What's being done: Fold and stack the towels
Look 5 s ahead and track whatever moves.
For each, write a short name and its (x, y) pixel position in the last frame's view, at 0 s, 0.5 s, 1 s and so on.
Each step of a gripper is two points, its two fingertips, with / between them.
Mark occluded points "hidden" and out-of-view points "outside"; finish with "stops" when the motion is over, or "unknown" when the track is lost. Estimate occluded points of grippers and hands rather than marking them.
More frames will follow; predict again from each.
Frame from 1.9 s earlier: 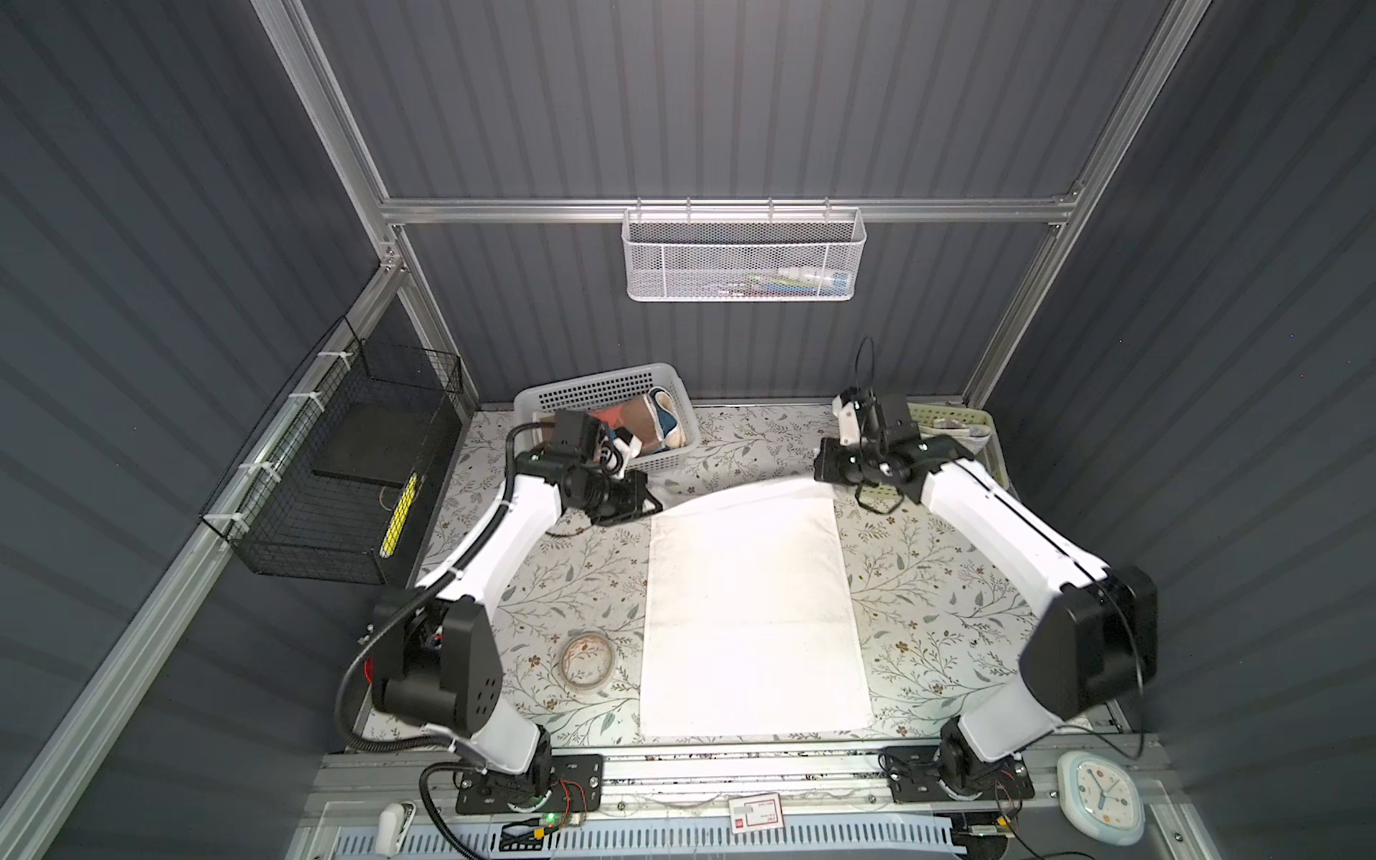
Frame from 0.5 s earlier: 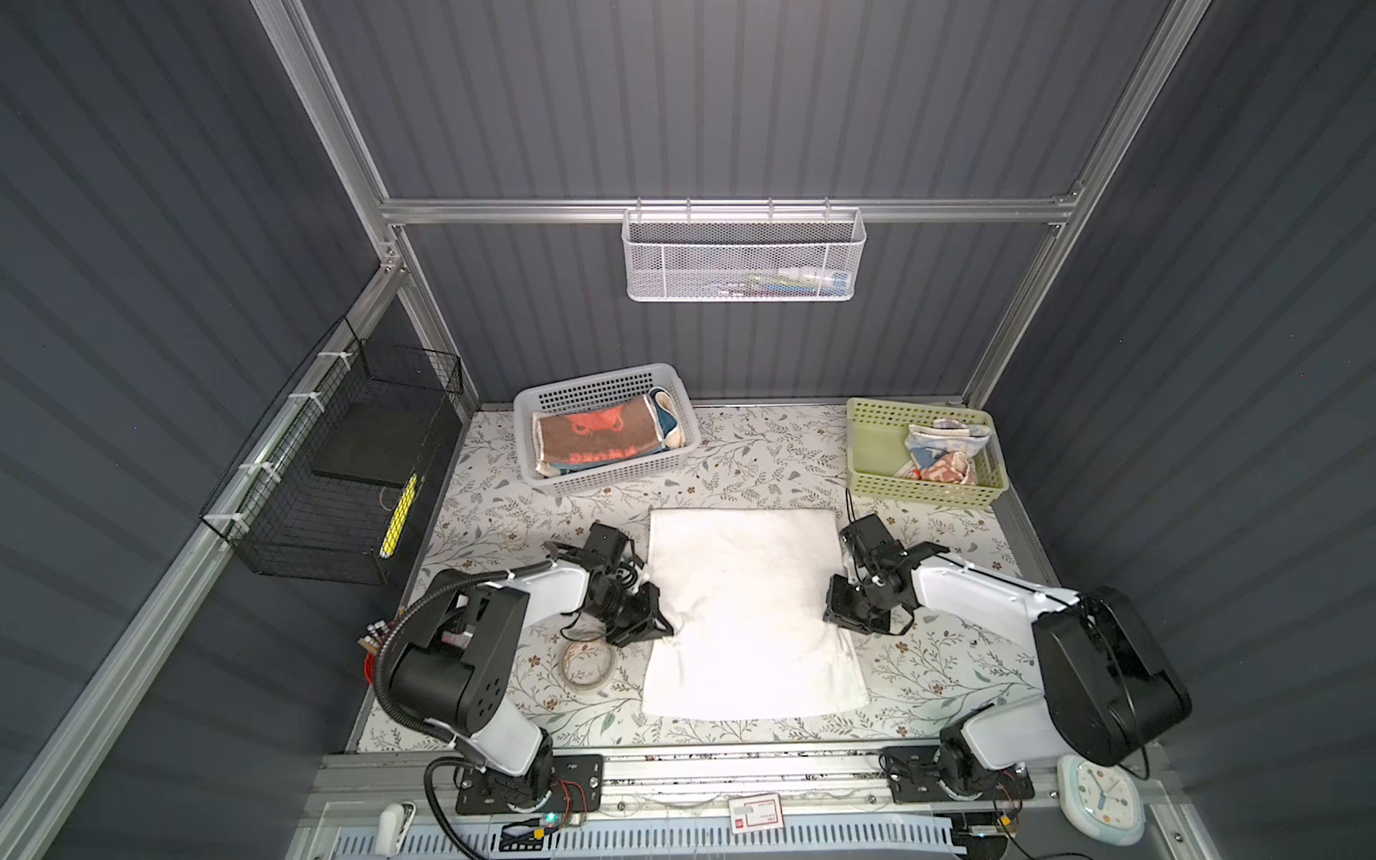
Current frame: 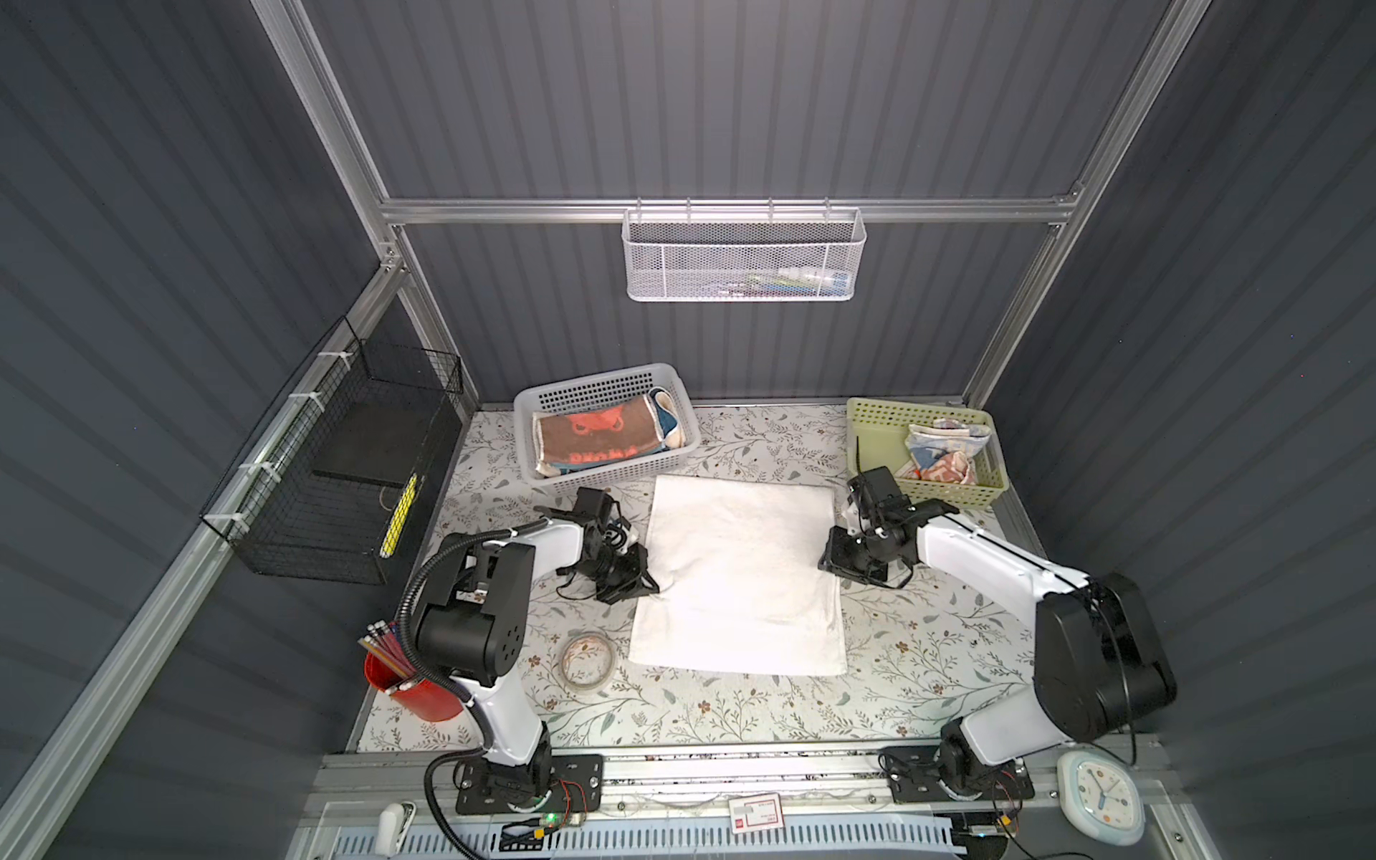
white towel: (740, 574) (740, 580) (740, 582) (741, 583) (737, 600) (735, 606) (734, 611) (733, 615) (733, 611) (733, 606) (732, 588)
robot's left gripper: (655, 588)/(656, 588) (653, 601)/(654, 601) (655, 606)/(656, 605) (650, 574)/(651, 573) (649, 655)/(650, 655) (644, 622)/(645, 622) (630, 686)/(649, 674) (628, 591)/(651, 581) (622, 534)/(640, 525) (640, 516)/(641, 516) (643, 490)/(643, 490)
robot's right gripper: (819, 567)/(834, 572) (831, 621)/(846, 630) (830, 626)/(834, 628) (848, 571)/(848, 571) (852, 666)/(852, 667) (863, 629)/(863, 629) (854, 670)/(878, 682) (829, 577)/(855, 584) (805, 516)/(823, 520) (802, 517)/(813, 520) (817, 498)/(817, 498)

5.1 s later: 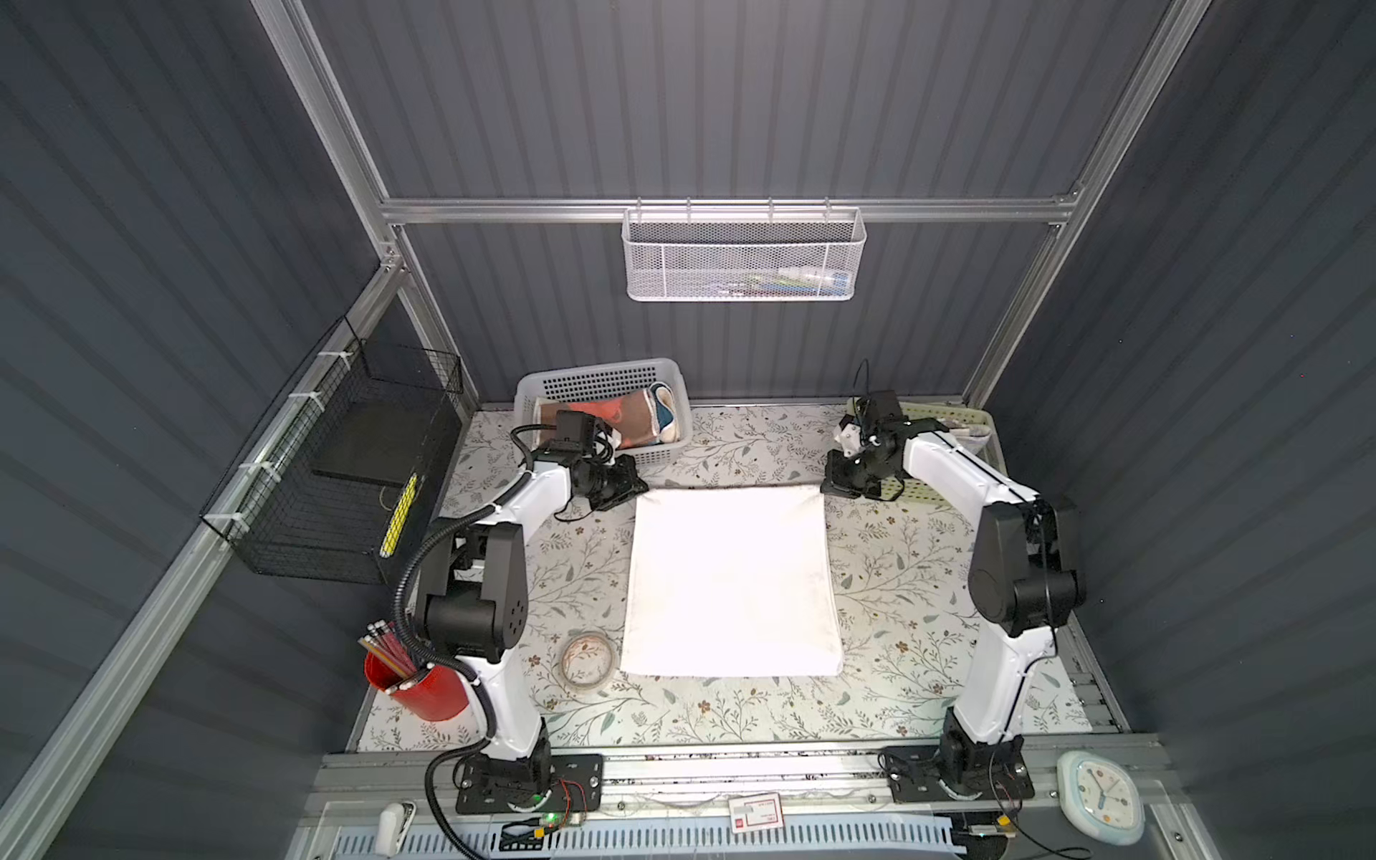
white towel: (731, 580) (735, 585) (735, 608) (737, 615) (735, 617) (743, 618) (750, 619) (757, 617) (757, 617) (761, 617) (747, 543)
light grey plastic basket: (602, 417) (602, 417) (602, 417) (602, 417) (602, 420) (603, 434) (604, 447) (602, 458) (602, 458) (602, 458) (610, 449)
folded brown and orange towel: (596, 424) (596, 424) (596, 424) (596, 424) (596, 426) (598, 440) (600, 454) (596, 464) (596, 464) (596, 464) (605, 457)
robot's left gripper: (643, 486)/(644, 485) (639, 512)/(640, 512) (633, 589)/(633, 589) (620, 628)/(639, 618) (617, 604)/(638, 594) (635, 434)/(651, 429) (625, 482)/(640, 478) (604, 484)/(632, 479) (641, 623)/(666, 613) (677, 607)/(686, 601) (702, 515)/(703, 515)
robot's right gripper: (821, 490)/(821, 490) (837, 531)/(837, 531) (846, 598)/(846, 598) (848, 632)/(871, 642) (819, 607)/(843, 613) (809, 613)/(826, 617) (831, 617)/(848, 623) (839, 607)/(857, 614) (831, 605)/(850, 610) (826, 613)/(843, 618) (833, 587)/(849, 590)

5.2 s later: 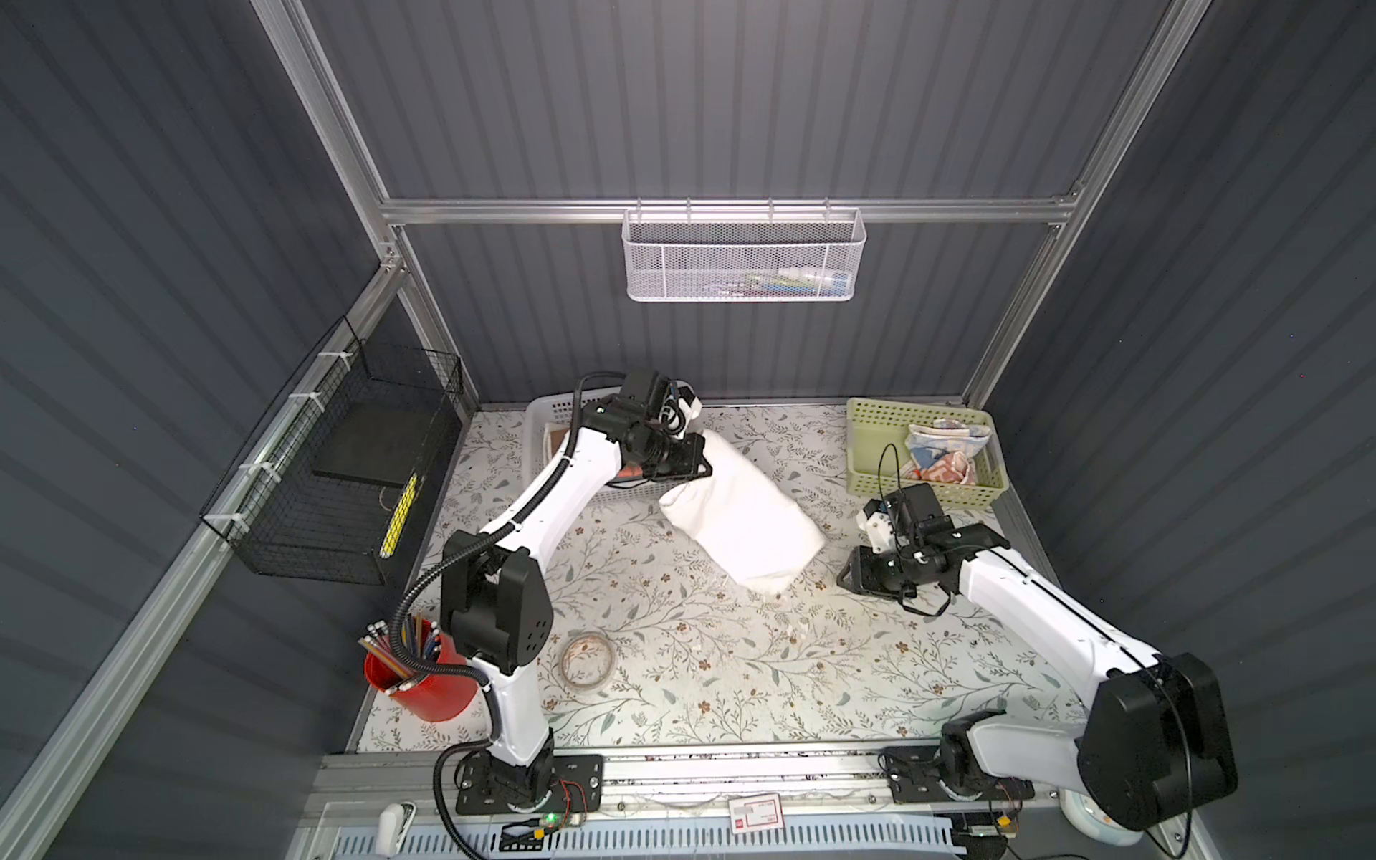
white towel: (742, 514) (742, 476) (686, 423) (642, 413) (633, 431) (625, 436) (618, 441) stops
colourful RABBIT print towel: (944, 451) (944, 451) (944, 451) (944, 451) (944, 452) (943, 453) (942, 455) (935, 456) (889, 459) (823, 464) (750, 553)
robot's left gripper: (708, 472)/(709, 472) (721, 426)/(722, 426) (649, 372)/(650, 371) (580, 407)/(581, 406) (553, 432)/(554, 431) (519, 429)/(546, 424) (579, 393)/(605, 393) (671, 427)/(692, 430) (690, 435)/(709, 438) (684, 463)/(706, 467) (693, 564)/(710, 568)
robot's right gripper: (838, 582)/(854, 585) (836, 583)/(851, 586) (829, 581)/(844, 584) (825, 576)/(838, 579) (822, 568)/(836, 571) (843, 486)/(867, 492) (902, 439)/(930, 448) (918, 468)/(929, 470) (927, 402)/(929, 402) (811, 443)/(830, 440) (796, 561)/(822, 563)

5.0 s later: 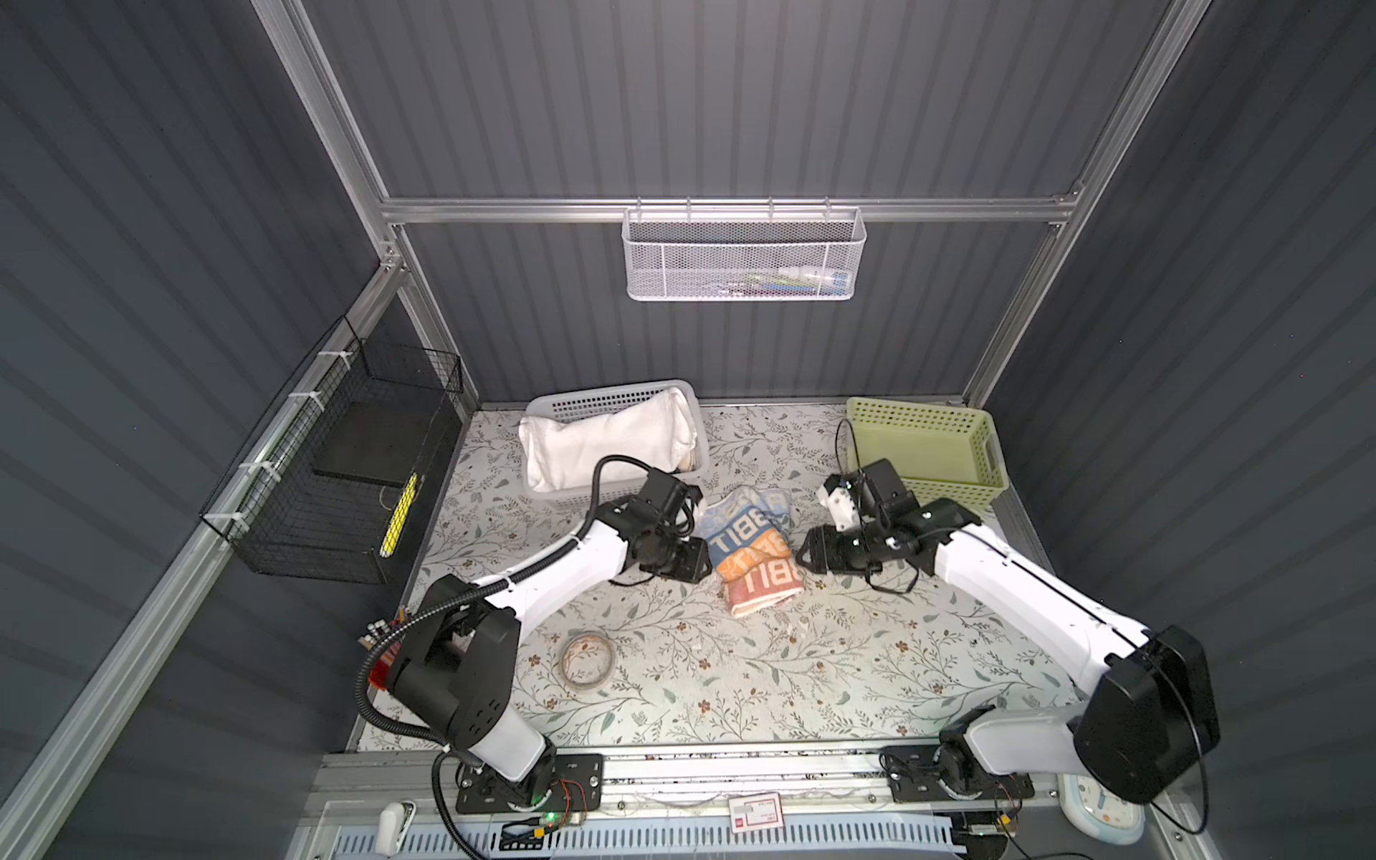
colourful RABBIT print towel: (750, 553) (759, 548) (794, 526) (797, 531) (742, 575) (742, 576) (742, 574) (743, 576) (746, 569) (780, 532) (852, 530)
robot's left gripper: (693, 564)/(710, 568) (723, 596)/(747, 602) (775, 540)/(775, 540) (689, 542)/(705, 541) (699, 557)/(717, 562) (777, 574)/(797, 594) (789, 572)/(789, 572) (784, 554)/(784, 555) (770, 537)/(771, 537) (752, 490)/(753, 490) (760, 454)/(761, 455)
robot's right gripper: (796, 561)/(822, 563) (779, 605)/(806, 604) (808, 516)/(810, 516) (814, 518)/(841, 508) (825, 586)/(852, 585) (828, 595)/(852, 603) (822, 599)/(844, 607) (806, 590)/(827, 598) (797, 580)/(798, 580) (831, 504)/(831, 504) (962, 440)/(962, 440)

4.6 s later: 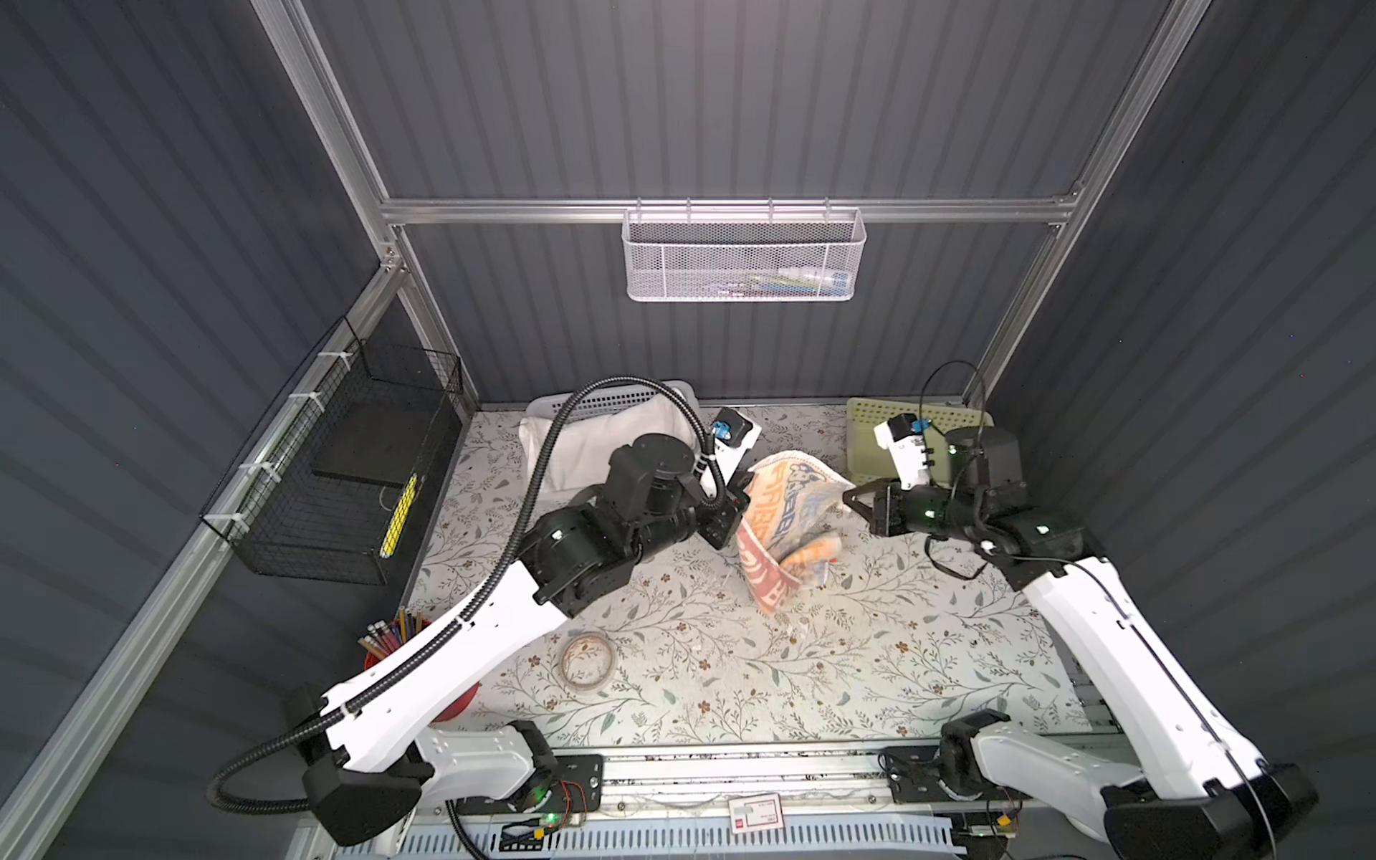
white towel: (611, 443) (611, 443) (611, 443) (608, 443) (589, 440) (572, 436) stops
colourful RABBIT print towel: (787, 525) (869, 531) (820, 538) (780, 544) (775, 548) (770, 550) (770, 559) (772, 580) (757, 557) (742, 533) (744, 536)
light grey plastic basket: (615, 443) (615, 443) (615, 443) (613, 442) (594, 438) (576, 434) stops
robot's left gripper: (750, 478)/(751, 479) (765, 457)/(765, 458) (749, 413)/(750, 414) (722, 426)/(722, 426) (712, 446)/(713, 446) (690, 441)/(690, 441) (721, 488)/(721, 488) (715, 566)/(716, 566) (697, 514)/(697, 514) (696, 492)/(697, 492) (660, 561)/(679, 565)
robot's right gripper: (844, 497)/(845, 497) (993, 443)/(993, 443) (927, 423)/(927, 423) (826, 428)/(826, 428) (802, 461)/(802, 461) (788, 444)/(789, 444) (823, 492)/(823, 492) (817, 586)/(817, 586) (791, 532)/(791, 532) (814, 500)/(814, 500) (807, 583)/(826, 581)

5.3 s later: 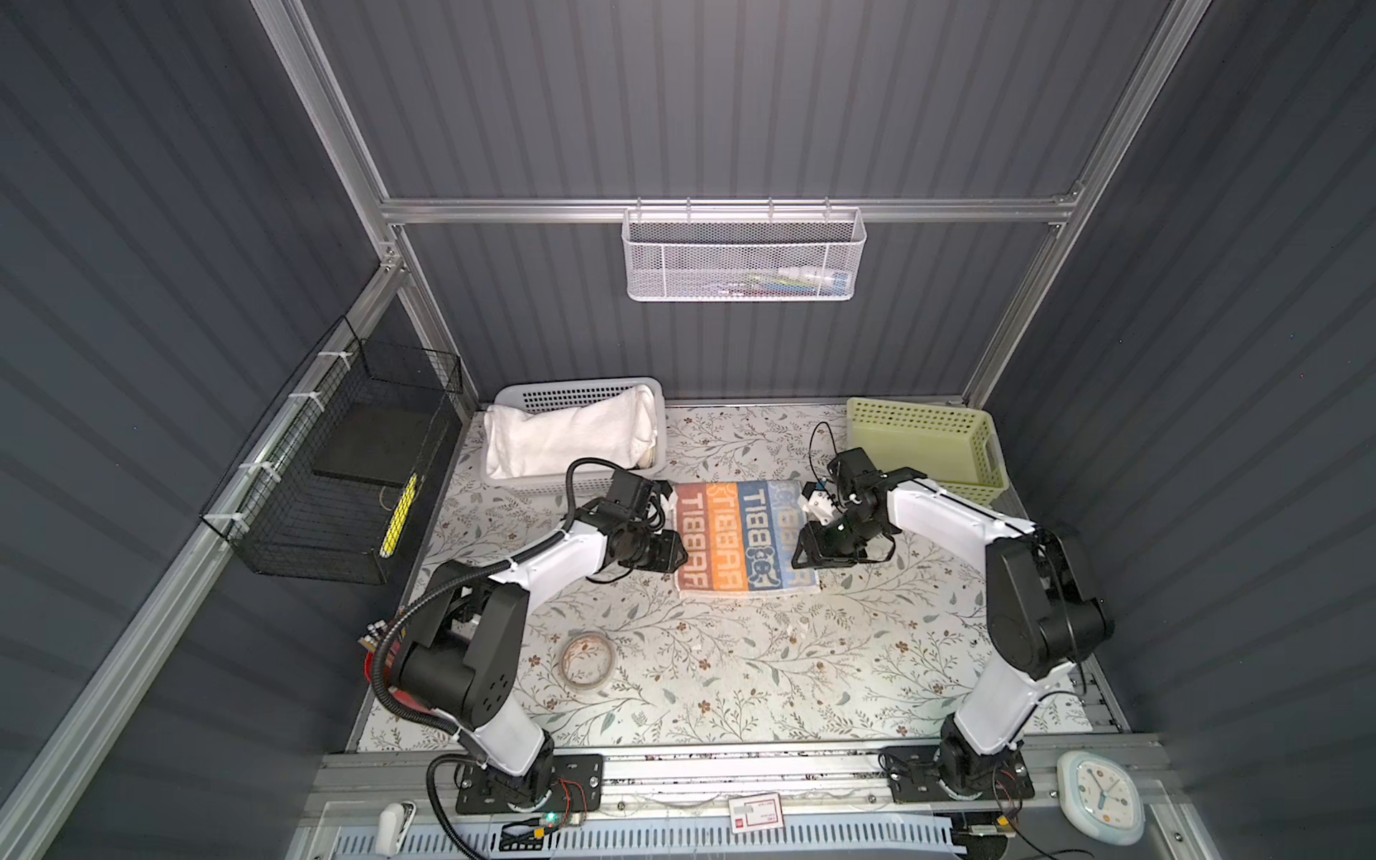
colourful RABBIT print towel: (746, 537) (750, 553) (759, 591) (759, 591) (759, 591) (761, 538) (778, 486) (770, 565) (753, 574) stops
robot's left gripper: (670, 554)/(685, 556) (687, 581)/(700, 583) (675, 573)/(694, 572) (684, 537)/(699, 534) (698, 529)/(699, 529) (699, 488)/(700, 488) (694, 445)/(694, 445) (687, 486)/(687, 486) (681, 491)/(694, 489) (666, 583)/(678, 581) (670, 590)/(687, 587)
robot's right gripper: (792, 566)/(810, 567) (790, 607)/(804, 608) (811, 591)/(833, 593) (818, 541)/(835, 549) (812, 546)/(822, 551) (824, 505)/(825, 505) (864, 483)/(865, 483) (871, 518)/(871, 518) (811, 492)/(825, 497) (812, 577)/(828, 582) (801, 545)/(818, 549)

